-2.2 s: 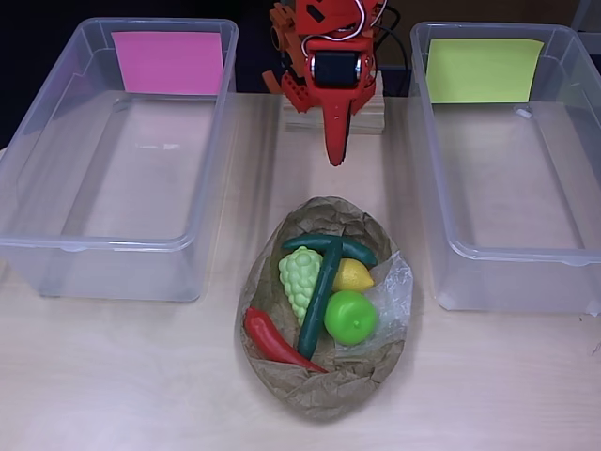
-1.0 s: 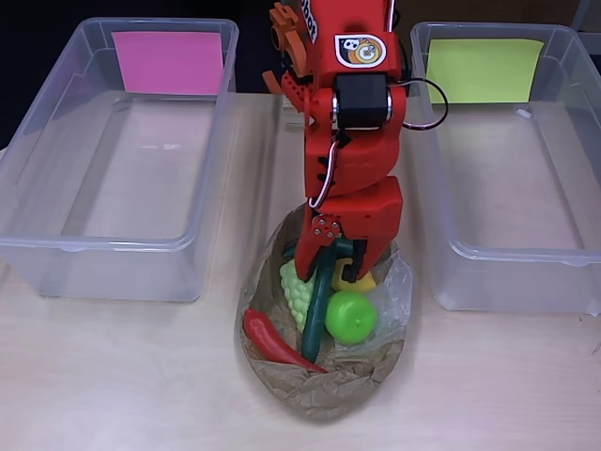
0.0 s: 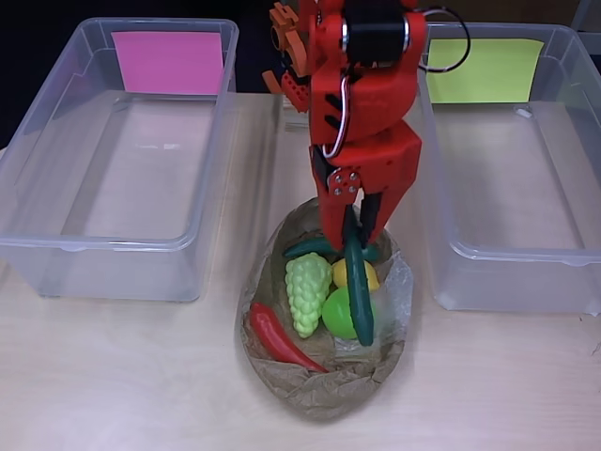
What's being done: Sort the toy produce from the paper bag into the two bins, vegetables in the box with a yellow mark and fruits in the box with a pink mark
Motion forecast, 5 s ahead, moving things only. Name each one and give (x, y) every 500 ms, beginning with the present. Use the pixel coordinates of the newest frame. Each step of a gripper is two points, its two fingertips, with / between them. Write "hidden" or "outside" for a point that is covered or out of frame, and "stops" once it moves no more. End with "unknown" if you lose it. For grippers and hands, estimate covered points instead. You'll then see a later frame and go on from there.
dark green cucumber: (358, 277) (392, 184) (439, 122) (481, 91) (491, 104) (512, 150) (535, 155) (483, 155) (472, 154) stops
gripper: (364, 245)/(359, 247) (401, 145)/(395, 145) (449, 95)/(444, 96) (494, 64)/(489, 64) (506, 82)/(501, 81) (529, 130)/(524, 129) (548, 135)/(545, 135) (538, 119)/(503, 118) (574, 101)/(541, 107) (527, 203)/(499, 218) (339, 310)/(288, 330)

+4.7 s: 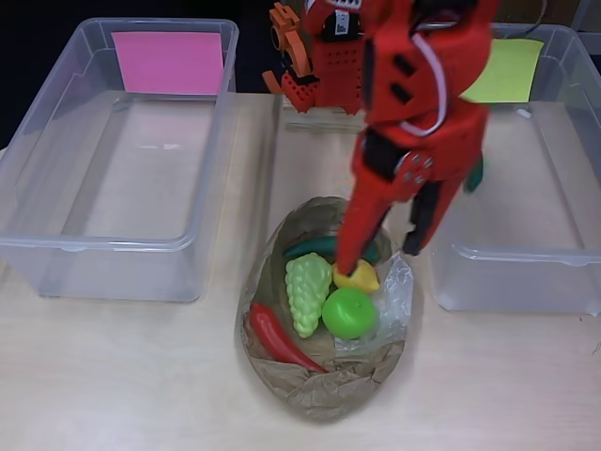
red chili pepper: (278, 340) (278, 340) (298, 335) (369, 320) (454, 209) (496, 144) (516, 143) (519, 155) (499, 162) (494, 163) (494, 163)
light green grape bunch: (308, 291) (302, 289) (316, 270) (313, 272) stops
dark green chili pepper: (333, 248) (335, 244) (339, 236) stops
gripper: (426, 248)/(376, 268) (319, 325)/(272, 342) (306, 328)/(300, 330) (345, 325)/(341, 327) (444, 201)/(440, 203) (478, 130)/(474, 130) (505, 139)/(501, 139) (530, 147)/(511, 149) (538, 124)/(501, 128) (567, 139)/(544, 157) (477, 246)/(453, 264)

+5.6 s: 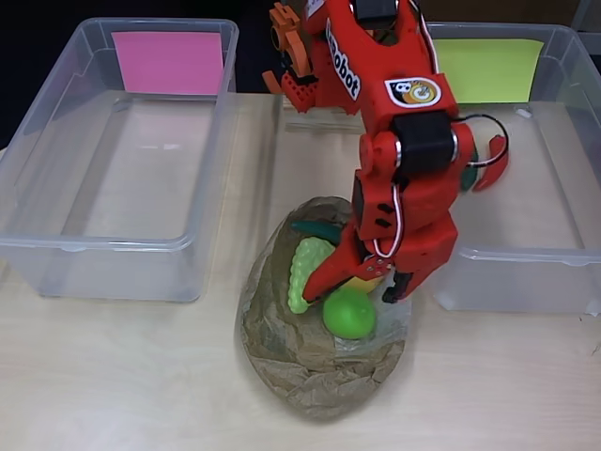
green apple: (349, 314) (346, 313) (356, 283) (343, 207) (263, 169) (183, 132) (166, 121) (168, 127) (171, 129) (156, 134) (166, 136)
gripper: (401, 299)/(328, 308) (378, 317)/(323, 321) (384, 289)/(341, 300) (356, 194)/(310, 206) (196, 110)/(156, 99) (153, 125)/(131, 108) (179, 137)/(153, 111) (138, 104)/(84, 72) (275, 147)/(208, 139) (361, 256)/(306, 255) (356, 292)/(300, 286)

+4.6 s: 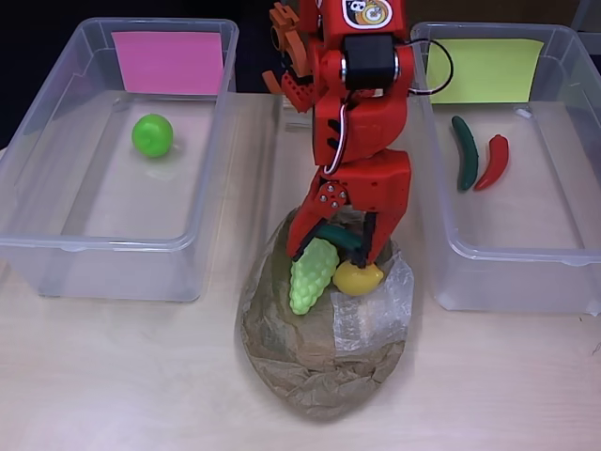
green apple: (152, 135) (170, 136) (156, 133) (164, 137) (156, 136) (163, 134) (161, 136) (164, 129) (197, 109) (203, 97) (207, 97)
light green grape bunch: (312, 272) (310, 274) (314, 281) (317, 289) (306, 205) (223, 118) (138, 108) (120, 126) (144, 142) (145, 151) (144, 152)
dark green chili pepper: (338, 238) (333, 235) (329, 236) hidden (334, 256) stops
gripper: (364, 267)/(309, 265) (350, 292)/(296, 285) (338, 300)/(300, 294) (337, 304)/(309, 305) (333, 211)/(304, 217) (255, 136)/(225, 135) (147, 128)/(121, 120) (125, 140)/(102, 127) (147, 150)/(111, 128) (149, 135)/(99, 119) (251, 160)/(185, 157)

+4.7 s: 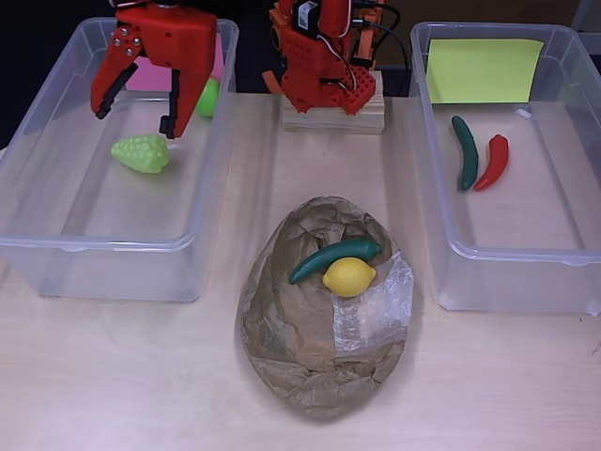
yellow lemon: (349, 277) (349, 277) (349, 277) (358, 294) (352, 301) (352, 294) (344, 266) (296, 170) (242, 124) (187, 90) (171, 85)
dark green chili pepper: (334, 256) (334, 256) (334, 256) (334, 274) (316, 292) (312, 296) stops
gripper: (172, 136)/(112, 123) (310, 191)/(251, 198) (365, 236)/(317, 260) (370, 260)/(324, 294) (373, 286)/(331, 324) (373, 290)/(344, 319) (370, 265)/(345, 284) (325, 183)/(289, 189) (218, 101)/(187, 91) (178, 98)/(159, 83) (183, 101)/(155, 78)

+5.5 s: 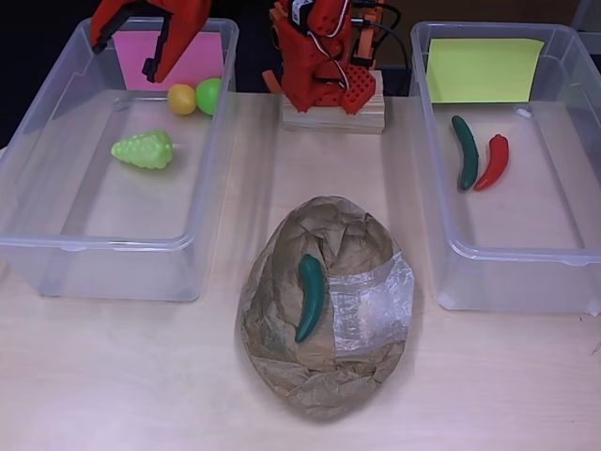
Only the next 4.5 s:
dark green chili pepper: (312, 296) (312, 296) (312, 296) (312, 296) (328, 284) (365, 225) (421, 128) (456, 144) (491, 160) (519, 173)
gripper: (154, 84)/(107, 62) (302, 213)/(250, 220) (353, 272)/(303, 281) (348, 295)/(308, 299) (347, 296)/(331, 298) (360, 238)/(349, 240) (449, 111)/(438, 112) (526, 98)/(516, 98) (561, 140)/(536, 142) (571, 122)/(542, 125)

